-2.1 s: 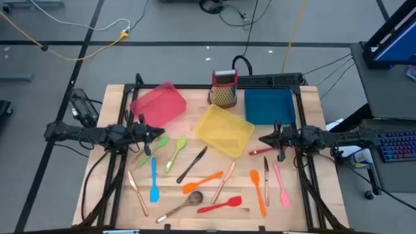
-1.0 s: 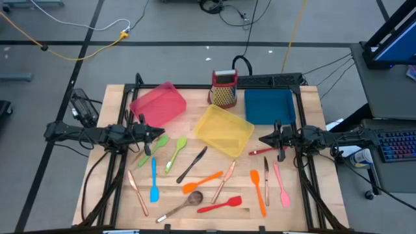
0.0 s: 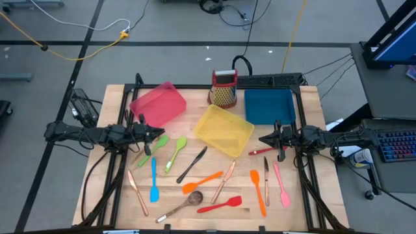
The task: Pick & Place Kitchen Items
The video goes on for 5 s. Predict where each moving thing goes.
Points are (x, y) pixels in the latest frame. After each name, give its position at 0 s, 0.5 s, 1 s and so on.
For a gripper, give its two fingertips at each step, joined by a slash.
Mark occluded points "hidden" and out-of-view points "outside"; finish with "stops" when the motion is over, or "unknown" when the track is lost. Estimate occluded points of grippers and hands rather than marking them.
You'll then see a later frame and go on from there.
robot's right gripper: (258, 141)/(258, 141) (258, 141)/(258, 141) (258, 141)/(258, 141) (258, 141)/(258, 141) (258, 141)/(258, 141) (260, 138)/(260, 138) (266, 131)/(266, 131) (260, 135)/(260, 134) (253, 140)/(253, 135) (251, 140)/(251, 134) (243, 140)/(243, 134)

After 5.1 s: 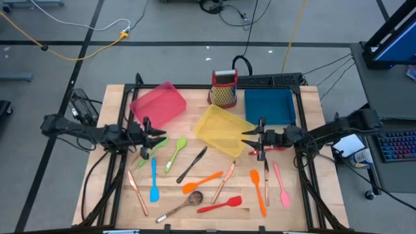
robot's left gripper: (167, 134)/(167, 139) (183, 143)/(183, 148) (193, 154)/(194, 159) (195, 162)/(197, 166) (191, 162)/(194, 166) (190, 164)/(193, 168) (192, 163)/(194, 167) (191, 165)/(192, 167) (193, 166)/(194, 167) stops
robot's right gripper: (240, 140)/(240, 134) (236, 141)/(237, 135) (236, 141)/(236, 135) (236, 141)/(236, 135) (237, 136)/(238, 130) (237, 132)/(238, 126) (237, 133)/(237, 127) (237, 133)/(237, 128) (234, 145)/(233, 138) (215, 156)/(214, 150) (208, 167)/(206, 162)

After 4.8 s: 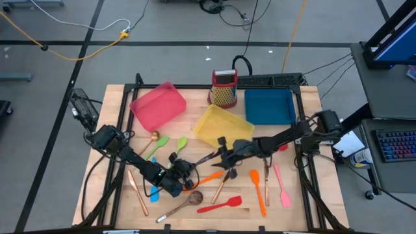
black knife: (196, 164) (197, 164) (197, 165) (198, 165) (198, 164) (199, 162) (201, 156) (208, 139) (218, 125) (227, 123) (230, 124)
robot's left gripper: (195, 165)/(195, 166) (196, 166)/(197, 167) (198, 165)/(199, 166) (200, 166)/(201, 167) (202, 168)/(202, 168) (199, 161)/(199, 162) (191, 151)/(191, 152) (187, 140)/(187, 141) (185, 128)/(186, 128) (184, 119)/(185, 120) (183, 116)/(184, 117)
robot's right gripper: (210, 166)/(208, 160) (206, 166)/(204, 161) (207, 165)/(204, 159) (206, 160)/(204, 156) (205, 158)/(205, 158) (205, 159)/(205, 159) (207, 154)/(207, 154) (219, 136)/(219, 136) (231, 128)/(231, 128) (237, 126)/(237, 126) (238, 126)/(239, 125)

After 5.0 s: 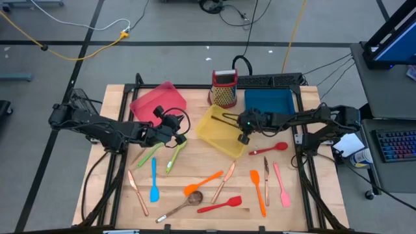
robot's left gripper: (183, 116)/(184, 117) (186, 120)/(186, 121) (188, 125)/(188, 126) (189, 137)/(190, 142) (181, 159)/(183, 162) (165, 186)/(169, 187) (147, 198)/(152, 197) (134, 205)/(139, 205) (128, 210)/(133, 210) (130, 202)/(135, 203) (125, 210)/(130, 210)
robot's right gripper: (238, 126)/(239, 125) (233, 125)/(234, 122) (224, 128)/(225, 122) (216, 134)/(217, 127) stops

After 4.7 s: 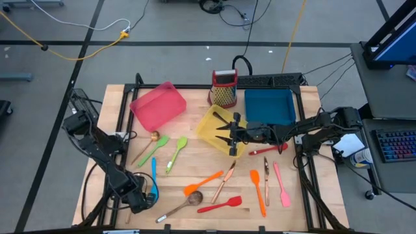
robot's left gripper: (129, 203)/(134, 204) (123, 211)/(128, 212) (122, 212)/(127, 213) (120, 213)/(125, 213) (124, 207)/(129, 208) (133, 201)/(138, 202) (139, 193)/(144, 194) (129, 182)/(133, 183) (129, 181)/(134, 183) (130, 182)/(135, 184) (133, 183)/(133, 183)

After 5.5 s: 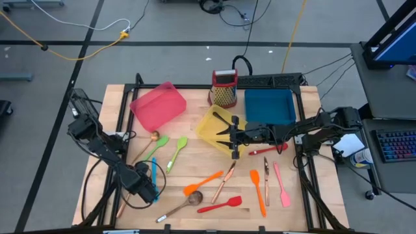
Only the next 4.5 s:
copper knife: (131, 193) (133, 188) (134, 187) (134, 187) (138, 181) (147, 171) (159, 156) (161, 153) stops
robot's left gripper: (134, 181)/(135, 181) (132, 177)/(134, 178) (134, 177)/(136, 178) (137, 176)/(139, 177) (143, 170)/(145, 172) (151, 160)/(153, 161) (164, 149)/(166, 150) (172, 142)/(174, 143) (173, 141)/(175, 142) (165, 145)/(166, 147)

